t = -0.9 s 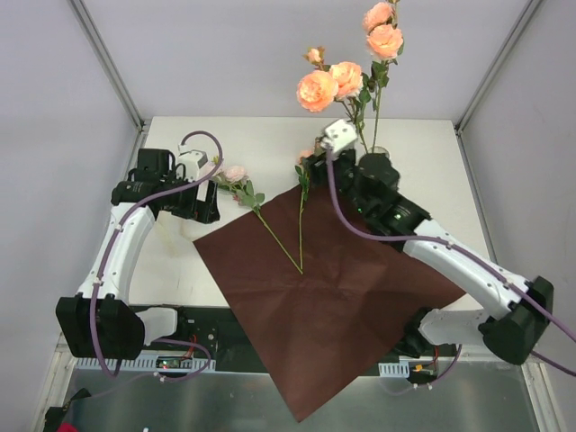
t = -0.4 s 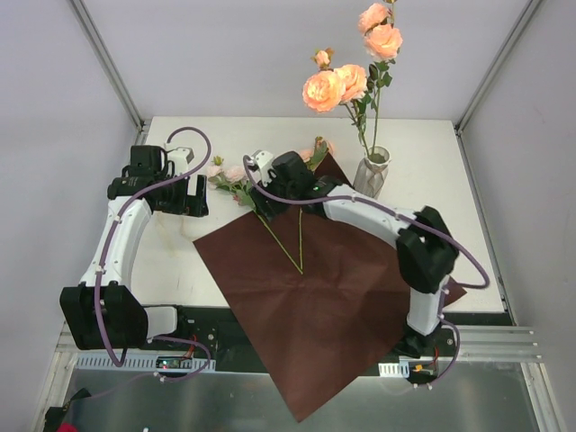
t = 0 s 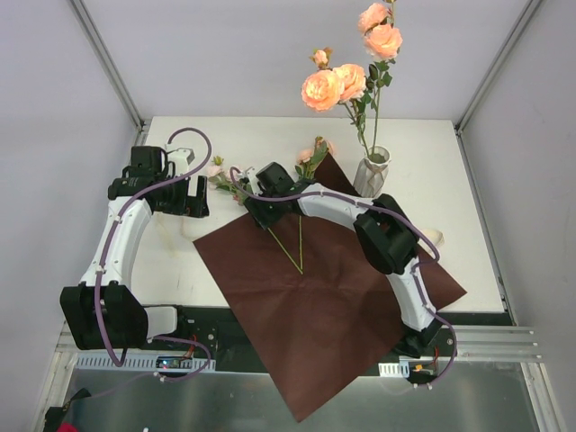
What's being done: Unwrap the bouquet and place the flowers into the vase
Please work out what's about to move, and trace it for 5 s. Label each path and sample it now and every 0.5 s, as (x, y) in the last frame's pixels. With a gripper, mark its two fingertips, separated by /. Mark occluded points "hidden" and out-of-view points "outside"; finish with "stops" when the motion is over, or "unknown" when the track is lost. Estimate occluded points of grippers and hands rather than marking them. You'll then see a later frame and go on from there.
pale pink rose stem: (248, 202) (250, 203) (246, 188) (224, 129) (286, 71) (358, 45) (434, 39) (424, 72) (415, 106) (409, 114) (408, 112)
robot's right gripper: (258, 225)/(270, 214) (261, 221)/(263, 218) (265, 213)/(265, 212) (248, 157)/(248, 157) (285, 111)/(285, 111) (401, 74)/(401, 73) (418, 61)/(418, 61) (401, 78)/(402, 78) (384, 106)/(406, 107) (317, 134)/(340, 125) (288, 194)/(304, 185)

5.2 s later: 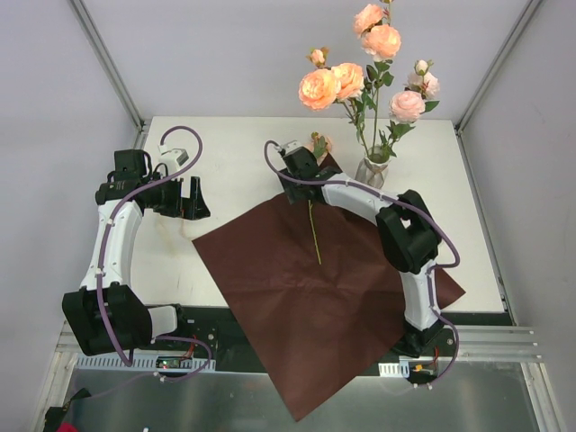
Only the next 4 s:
peach rose stem: (311, 183) (310, 182) (290, 155) (266, 120) (330, 71) (377, 54) (399, 50) (396, 72) (389, 110)
robot's right gripper: (293, 195)/(309, 187) (300, 200)/(314, 194) (306, 197)/(306, 197) (278, 161)/(278, 160) (310, 135)/(310, 134) (388, 84)/(389, 84) (386, 76)/(387, 76) (370, 100)/(388, 98) (370, 128)/(408, 125)

